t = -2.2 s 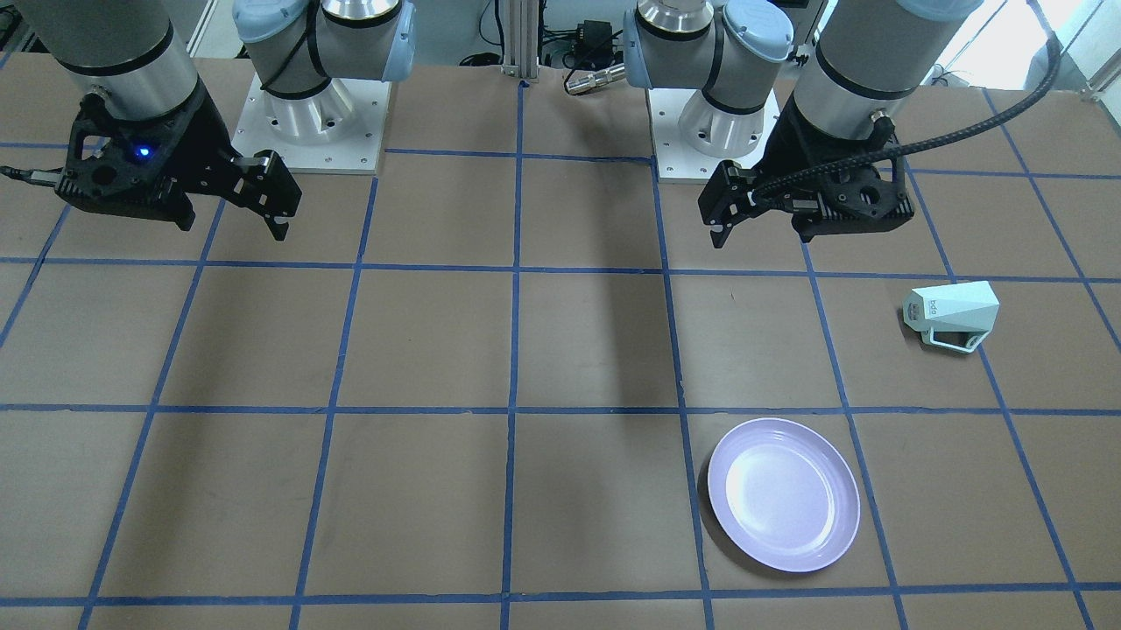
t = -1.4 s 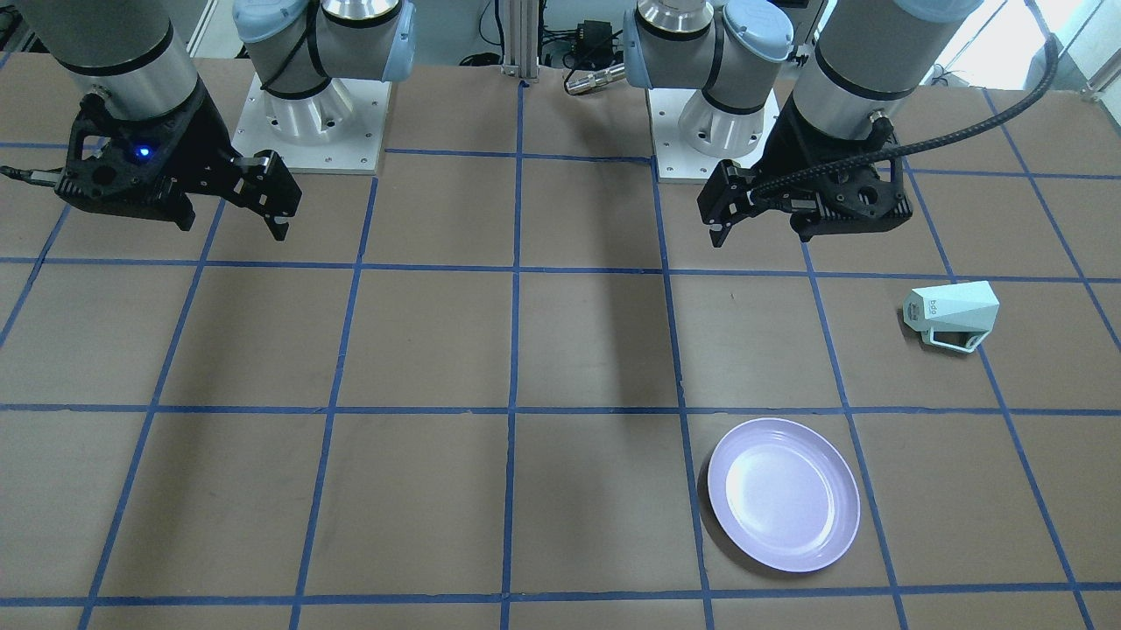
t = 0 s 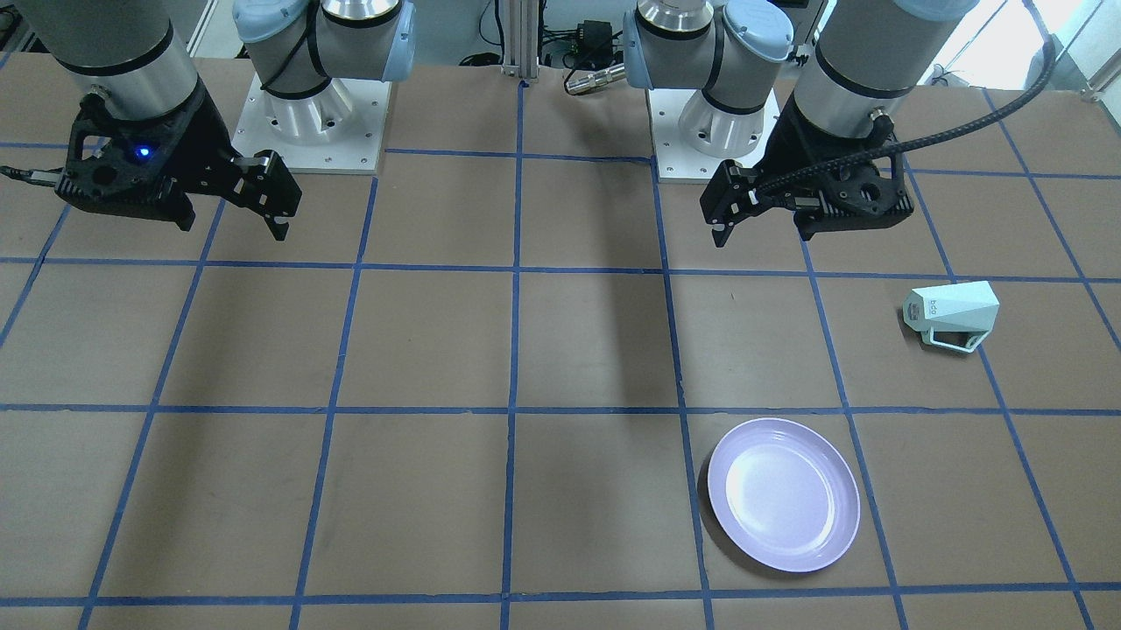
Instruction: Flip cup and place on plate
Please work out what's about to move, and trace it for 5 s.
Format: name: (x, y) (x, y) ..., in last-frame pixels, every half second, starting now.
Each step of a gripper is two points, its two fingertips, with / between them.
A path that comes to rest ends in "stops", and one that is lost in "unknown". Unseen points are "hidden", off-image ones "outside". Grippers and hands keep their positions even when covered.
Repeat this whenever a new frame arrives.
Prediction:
robot's left gripper: (798, 237)/(720, 243) (842, 247)/(768, 258) (921, 265)/(849, 273) (1004, 262)/(938, 265) (1058, 269)/(1002, 265) (1073, 287)/(1026, 278) (1047, 303)/(1011, 291) (1015, 311)/(987, 295) (993, 313)/(971, 296) (983, 314)/(963, 299) (977, 312)/(959, 299)

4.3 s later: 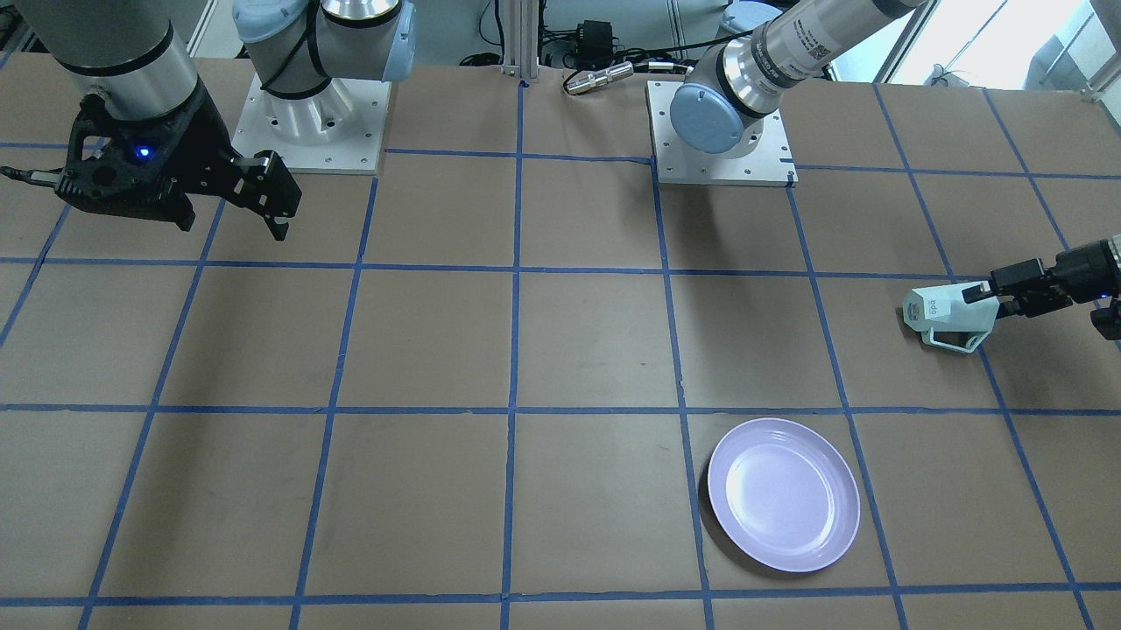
mint green faceted cup: (951, 313) (951, 313) (951, 313) (953, 314) (971, 316) (988, 319) (982, 341) (955, 381) (928, 421) (901, 446) (874, 463)
robot's left gripper: (986, 314)/(965, 298) (979, 313)/(960, 299) (975, 311)/(959, 299) (967, 312)/(958, 306) (976, 312)/(972, 311) (989, 314)/(986, 313) (1006, 316)/(1002, 315) (998, 365)/(991, 364) (922, 402)/(914, 402) (880, 435)/(871, 435) (849, 455)/(840, 455)

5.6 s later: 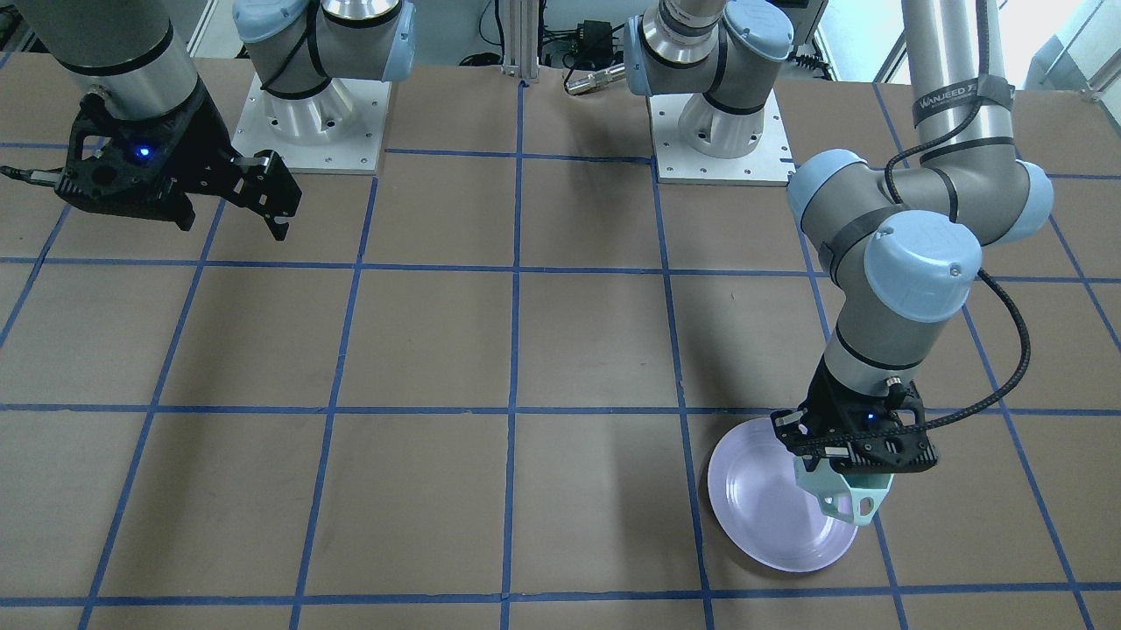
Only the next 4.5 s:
mint green faceted cup: (841, 483) (832, 500) (822, 497) (813, 492) stops
robot's left gripper: (816, 470)/(807, 471) (801, 488)/(793, 488) (790, 488)/(781, 488) (814, 470)/(756, 478) (840, 448)/(767, 457) (874, 390)/(793, 401) (869, 334)/(787, 345) (834, 296)/(754, 304) (829, 277)/(748, 285) (824, 269)/(745, 278)

